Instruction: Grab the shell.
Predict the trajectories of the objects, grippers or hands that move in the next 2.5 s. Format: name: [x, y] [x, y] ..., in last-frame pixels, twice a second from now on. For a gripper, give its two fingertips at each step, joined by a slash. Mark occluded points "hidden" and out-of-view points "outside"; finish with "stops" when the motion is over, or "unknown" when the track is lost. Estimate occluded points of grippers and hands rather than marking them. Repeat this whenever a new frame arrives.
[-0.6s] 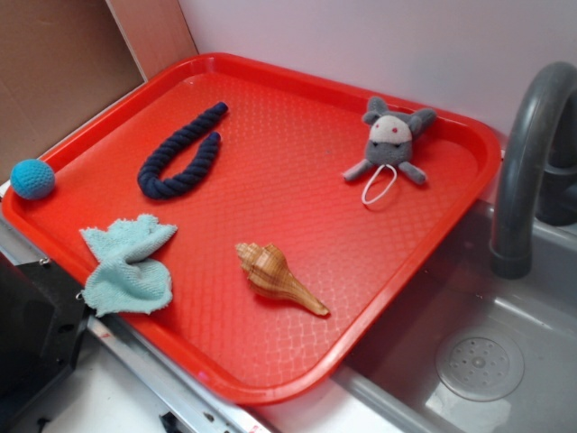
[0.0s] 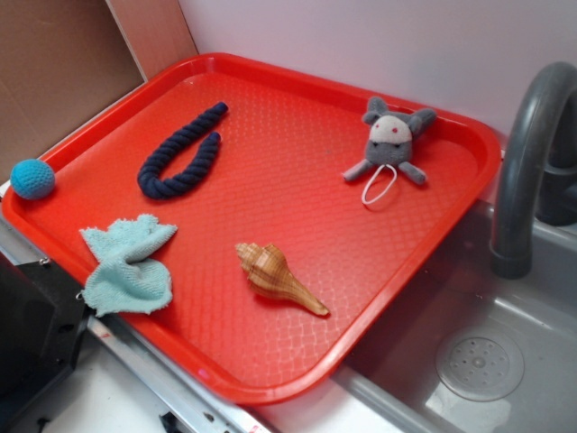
robot's right gripper: outside [157, 7]/[150, 54] [288, 93]/[237, 152] [296, 184]/[217, 223] [295, 244]/[229, 284] [303, 269]/[255, 302]

